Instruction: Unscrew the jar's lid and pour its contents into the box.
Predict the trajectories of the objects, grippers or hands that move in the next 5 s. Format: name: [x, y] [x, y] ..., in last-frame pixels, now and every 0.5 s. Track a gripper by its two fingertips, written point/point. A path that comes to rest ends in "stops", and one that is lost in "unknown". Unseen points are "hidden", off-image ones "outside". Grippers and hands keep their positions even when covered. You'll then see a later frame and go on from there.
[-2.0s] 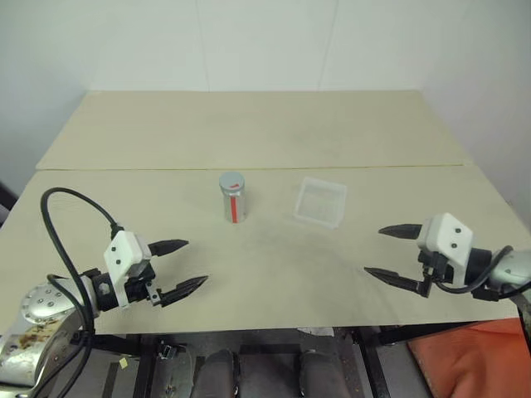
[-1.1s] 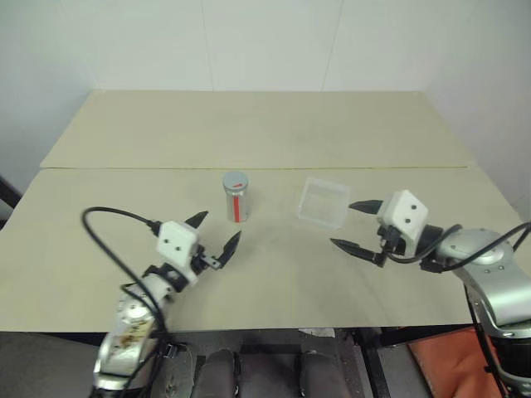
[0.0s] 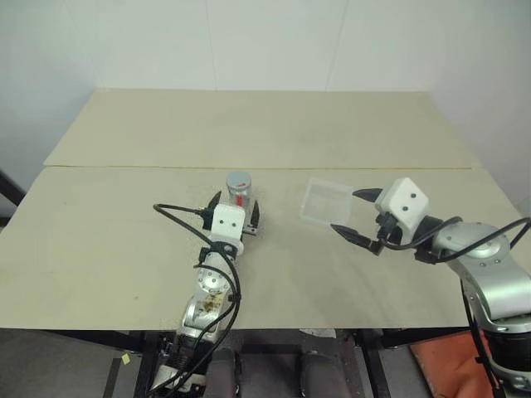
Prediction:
silver jar with red stripe: [240, 200] [240, 200] [240, 199] [243, 197] [246, 197] [255, 199] [261, 200] stops
grey lid with red arrow: [239, 180] [239, 180] [241, 179] [245, 178] [246, 178] [257, 179] [264, 180] stops
left gripper: [222, 191]/[256, 199] [223, 191]/[256, 197] [226, 191]/[254, 196] [232, 191]/[252, 196] [235, 192]/[256, 200] [245, 194]/[265, 204] [252, 194]/[272, 206] stops
right gripper: [352, 193]/[330, 225] [355, 192]/[332, 223] [357, 194]/[335, 224] [337, 187]/[312, 216] [284, 172]/[256, 197] [274, 169]/[250, 188] [267, 167]/[250, 178] [271, 164]/[249, 179] [273, 165]/[248, 183] stops

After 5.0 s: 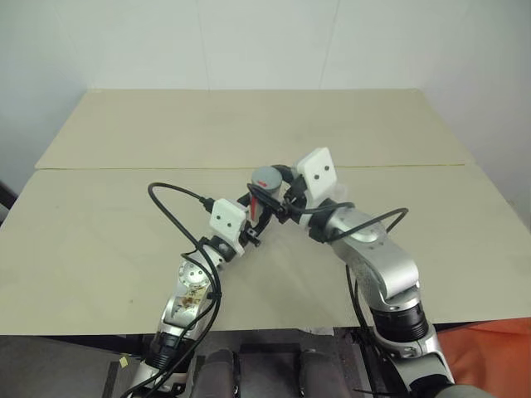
silver jar with red stripe: [264, 199] [267, 205] [269, 212] [268, 214] [276, 214] [277, 212] [274, 205] stops
grey lid with red arrow: [266, 179] [268, 185] [271, 193] [268, 196] [276, 195] [279, 193] [275, 186] stops
left gripper: [253, 192]/[273, 207] [257, 198]/[276, 214] [260, 205]/[280, 219] [258, 206]/[280, 218] [264, 206]/[287, 222] [266, 205]/[289, 218] [263, 197]/[282, 212] stops
right gripper: [270, 167]/[247, 184] [270, 171]/[250, 192] [265, 178]/[257, 207] [255, 181]/[260, 213] [262, 180]/[269, 218] [288, 170]/[282, 212] [287, 160]/[264, 198] [283, 163]/[255, 191] [276, 168]/[253, 191] [273, 170]/[256, 193] [267, 172]/[260, 198]

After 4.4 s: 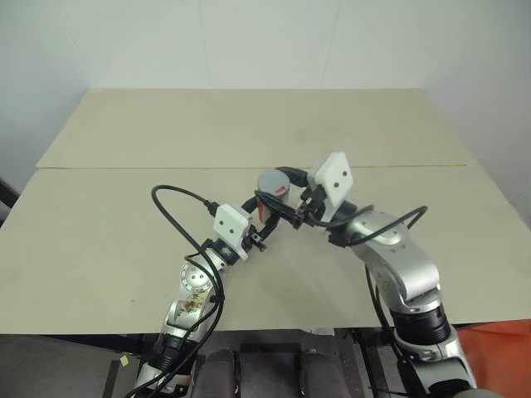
silver jar with red stripe: [271, 202] [271, 204] [271, 206] [272, 207] [278, 208] stops
grey lid with red arrow: [273, 183] [273, 185] [272, 186] [274, 188] [281, 190] [281, 188] [281, 188] [279, 190] stops
left gripper: [261, 196]/[280, 211] [261, 197]/[281, 211] [261, 198]/[282, 211] [262, 199]/[284, 212] [268, 200]/[289, 215] stops
right gripper: [274, 169]/[255, 192] [268, 172]/[259, 197] [263, 174]/[263, 202] [262, 174]/[266, 205] [274, 168]/[270, 207] [270, 160]/[261, 200] [284, 166]/[274, 205] [301, 173]/[290, 211] [289, 168]/[278, 210] [271, 162]/[259, 202] [278, 165]/[266, 203]

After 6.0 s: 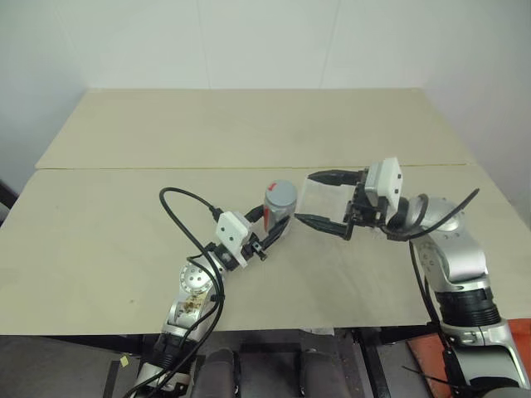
silver jar with red stripe: [279, 211] [279, 211] [278, 211] [279, 211] [279, 211] [280, 211] [280, 211] [280, 212] [278, 210] [271, 199] [272, 195]
grey lid with red arrow: [281, 194] [281, 194] [281, 193] [281, 194] [282, 193] [283, 193] [283, 194] [284, 193] [301, 196] [366, 230] [379, 260]
left gripper: [268, 204]/[290, 216] [269, 205]/[290, 218] [268, 204]/[289, 217] [268, 204]/[289, 217] [268, 204]/[289, 218] [269, 204]/[290, 219] [270, 205]/[290, 219] [270, 205]/[290, 220] [269, 205]/[288, 220] [262, 192]/[280, 207] [264, 186]/[281, 202]
right gripper: [308, 177]/[294, 215] [281, 166]/[266, 205] [285, 167]/[270, 204] [297, 171]/[283, 209] [288, 171]/[275, 208] [283, 175]/[271, 208] [282, 177]/[272, 206] [282, 178]/[273, 205] [301, 184]/[290, 203] [369, 219]/[352, 234] [385, 250]/[362, 266]

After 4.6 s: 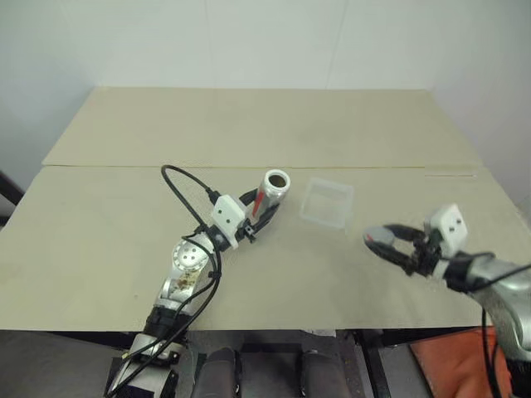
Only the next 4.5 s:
silver jar with red stripe: [270, 197] [273, 194] [270, 192] [291, 181] [312, 169] [311, 163] [299, 155] [259, 187] [257, 203] [253, 204]
grey lid with red arrow: [379, 237] [378, 266] [382, 267] [382, 267] [382, 268] [382, 268] [382, 266] stops
left gripper: [261, 189]/[279, 204] [265, 186]/[282, 201] [262, 186]/[279, 201] [288, 175]/[301, 184] [313, 164]/[323, 167] [312, 158]/[321, 161] [291, 155]/[307, 162] [249, 185]/[270, 190] [239, 198]/[270, 211] [228, 210]/[258, 223]
right gripper: [382, 226]/[364, 240] [386, 256]/[362, 273] [417, 206]/[387, 231] [416, 212]/[385, 236] [415, 217]/[383, 240] [414, 218]/[381, 240] [413, 217]/[380, 239] [397, 218]/[368, 241] [394, 216]/[366, 240] [392, 218]/[364, 242]

